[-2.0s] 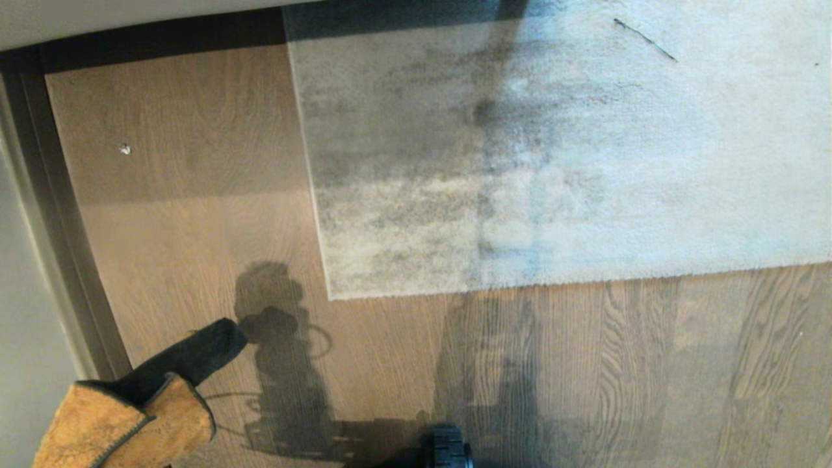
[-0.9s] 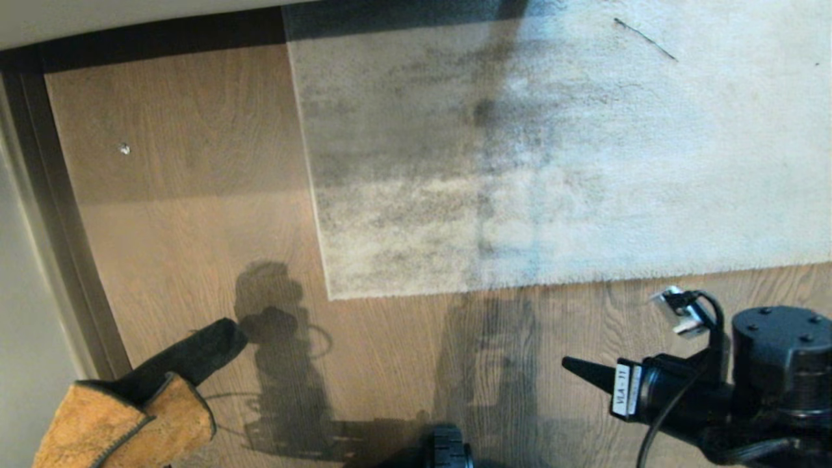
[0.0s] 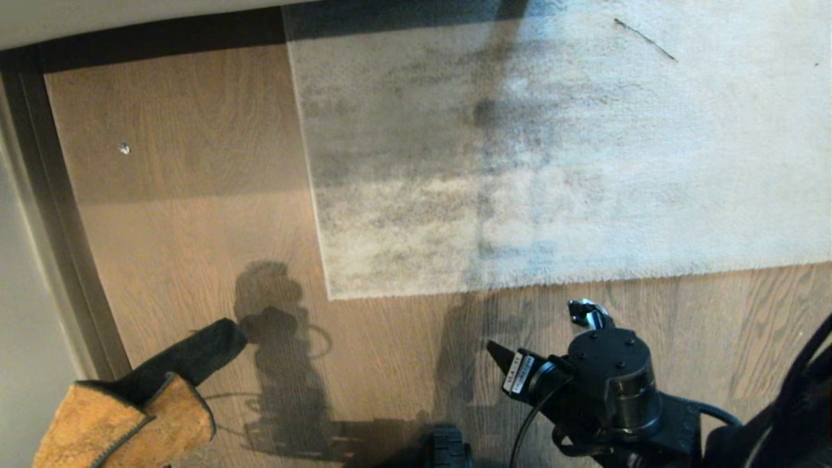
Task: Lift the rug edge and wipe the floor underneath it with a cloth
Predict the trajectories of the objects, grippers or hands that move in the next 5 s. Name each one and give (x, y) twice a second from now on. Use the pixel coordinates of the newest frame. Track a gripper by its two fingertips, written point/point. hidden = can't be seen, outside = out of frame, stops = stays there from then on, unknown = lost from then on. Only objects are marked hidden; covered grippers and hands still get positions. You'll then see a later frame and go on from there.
robot's right gripper: (476, 345)/(505, 356) (450, 320)/(486, 339) (431, 313)/(465, 342) (427, 290)/(457, 322) (420, 268)/(447, 301) (416, 271)/(444, 304) (418, 252)/(444, 285) (427, 226)/(451, 262) (445, 211)/(471, 249) (478, 218)/(508, 253) (507, 208)/(539, 242)

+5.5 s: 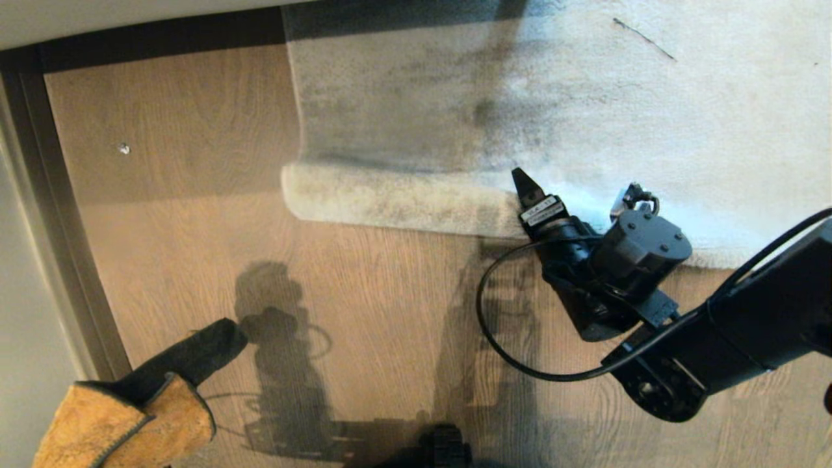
robot's right gripper: (497, 168)/(522, 209) (443, 137)/(468, 185) (410, 131)/(438, 180) (362, 131)/(395, 181) (336, 176)/(375, 216) (339, 195)/(380, 229) (342, 171)/(379, 209) (352, 185)/(369, 203) (368, 209)/(374, 215) (396, 206)/(400, 214) (445, 162)/(447, 171)

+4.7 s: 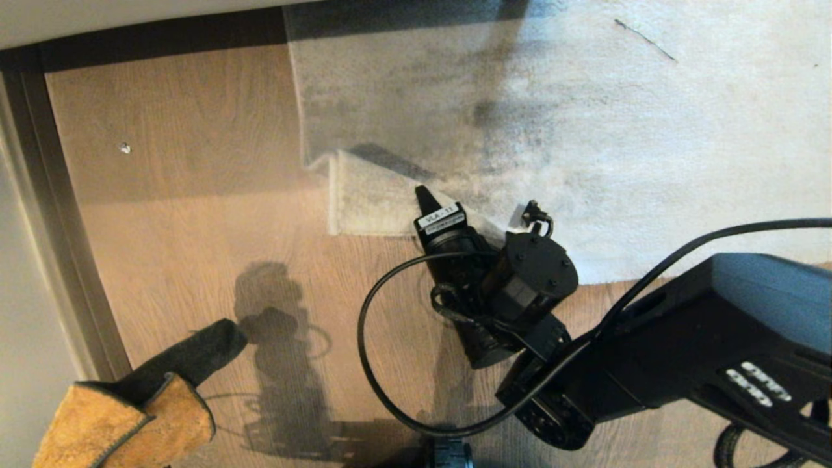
grey and white rug: (575, 133) (588, 128) (593, 126) (597, 125) stops
orange and dark grey cloth: (137, 409) (137, 409) (137, 409) (137, 409) (137, 409) (138, 409) (140, 403) (143, 385) (146, 368) (176, 345) (231, 309)
robot's left gripper: outside outside outside outside outside outside outside outside outside (102, 416)/(105, 419) (161, 377)/(163, 381)
robot's right gripper: (420, 187)/(423, 195) (462, 140)/(463, 149) (483, 111)/(483, 122) (490, 99)/(490, 110) (490, 99)/(490, 110) (486, 109)/(486, 119) (485, 110)/(485, 121) (490, 106)/(490, 117) (500, 97)/(500, 109) (510, 81)/(509, 93) (511, 72)/(510, 84)

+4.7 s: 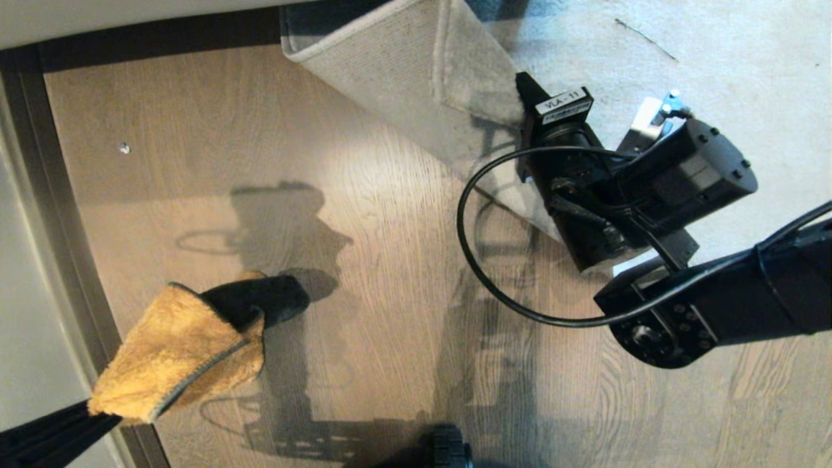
orange and dark grey cloth: (196, 341) (261, 282) (306, 269) (350, 259) (394, 250) (402, 256) (402, 250) (396, 242) (381, 228) (370, 221) (362, 221)
robot's left gripper: (126, 405)/(129, 409) (206, 332)/(208, 335) (303, 281)/(306, 283) (370, 276)/(373, 278) (425, 289)/(428, 290) (439, 298)/(441, 299) (454, 278)/(456, 278) (433, 250)/(436, 250) (391, 231)/(393, 230) (328, 205)/(330, 205) (327, 204)/(329, 204)
robot's right gripper: (511, 79)/(511, 90) (509, 71)/(508, 82) (513, 60)/(512, 71) (512, 57)/(511, 68) (513, 57)/(512, 69) (513, 59)/(512, 70) (510, 63)/(510, 74) stops

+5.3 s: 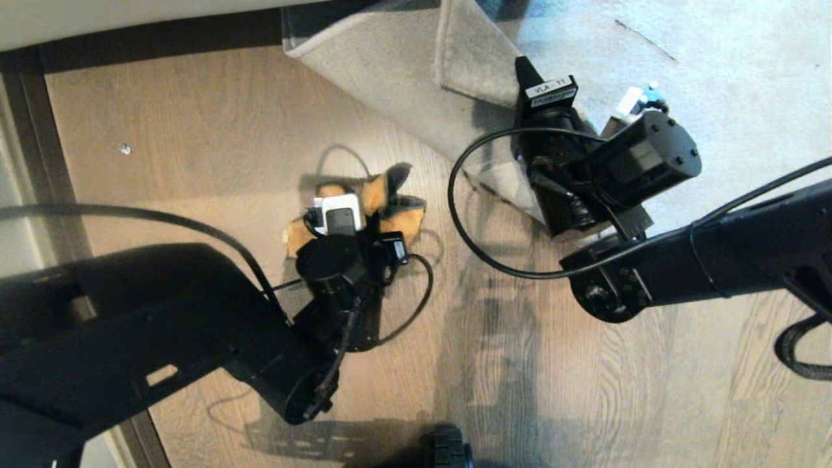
orange and dark grey cloth: (358, 221) (351, 223) (327, 215) (278, 186) (308, 199) (350, 213) (374, 222) (343, 209) (277, 162) (313, 171) (348, 175)
robot's left gripper: (375, 220)/(377, 220) (401, 242)/(403, 241) (344, 226)/(346, 225) (263, 195)/(265, 194) (310, 197)/(312, 196) (410, 246)/(413, 245) (416, 261)/(418, 261) (340, 213)/(342, 212) (274, 171)/(276, 171) (374, 185)/(376, 185) (403, 203)/(405, 203)

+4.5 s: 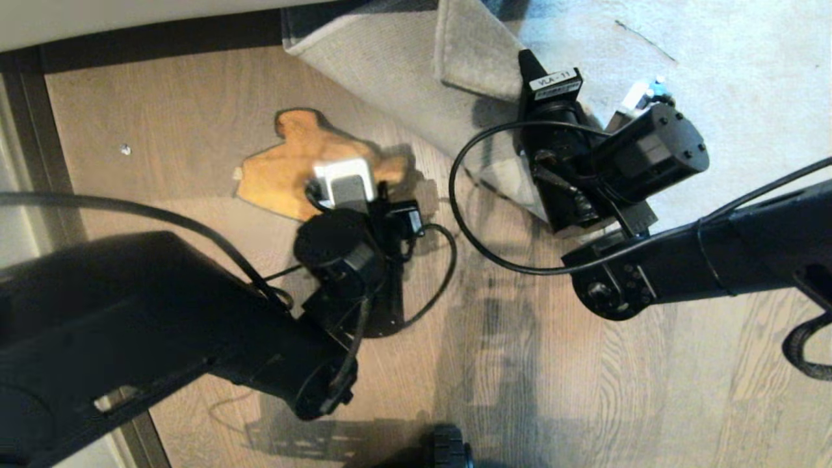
orange and dark grey cloth: (316, 172) (350, 175) (302, 160) (249, 144) (307, 185) (394, 224) (369, 217) (269, 168) (270, 162) (349, 216) (371, 226)
robot's left gripper: (382, 189)/(384, 188) (398, 202)/(400, 201) (275, 162)/(277, 161) (237, 155)/(239, 154) (366, 211)/(368, 211) (446, 275)/(448, 275) (352, 232)/(354, 231) (235, 175)/(237, 174) (274, 200)/(276, 200) (409, 281)/(411, 280) (385, 252)/(387, 252)

